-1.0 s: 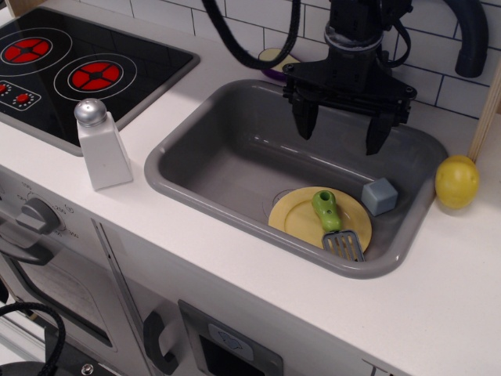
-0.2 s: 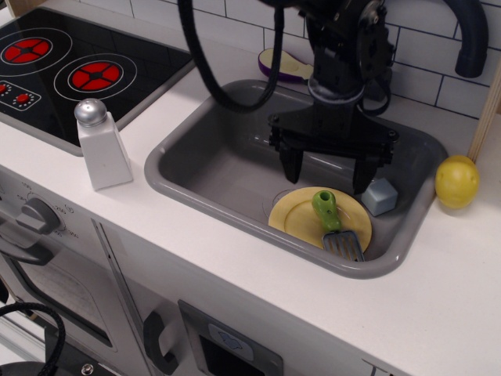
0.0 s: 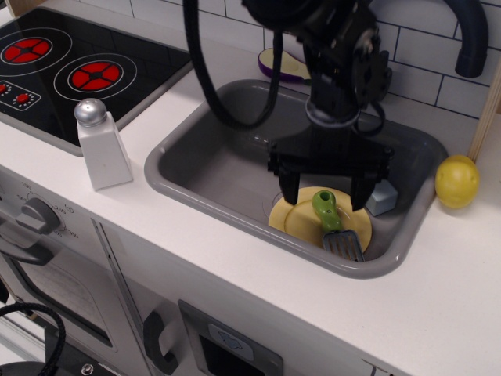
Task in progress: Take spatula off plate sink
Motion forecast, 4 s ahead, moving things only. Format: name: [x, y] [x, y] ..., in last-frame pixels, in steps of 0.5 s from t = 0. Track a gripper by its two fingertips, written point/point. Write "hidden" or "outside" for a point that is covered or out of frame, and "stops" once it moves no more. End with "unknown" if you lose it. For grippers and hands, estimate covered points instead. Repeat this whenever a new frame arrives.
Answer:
green-handled spatula: [335, 227] [335, 227] [333, 227] [321, 210] [309, 192] [292, 182] [272, 177] [256, 173] [258, 174]
black robot gripper: [291, 204]/[357, 210] [298, 225]/[363, 227] [306, 236]/[355, 236] [301, 217]/[340, 218] [295, 198]/[325, 199] [279, 186]/[307, 189] [257, 179]/[287, 184] [239, 172]/[275, 178] [237, 162]/[294, 173]

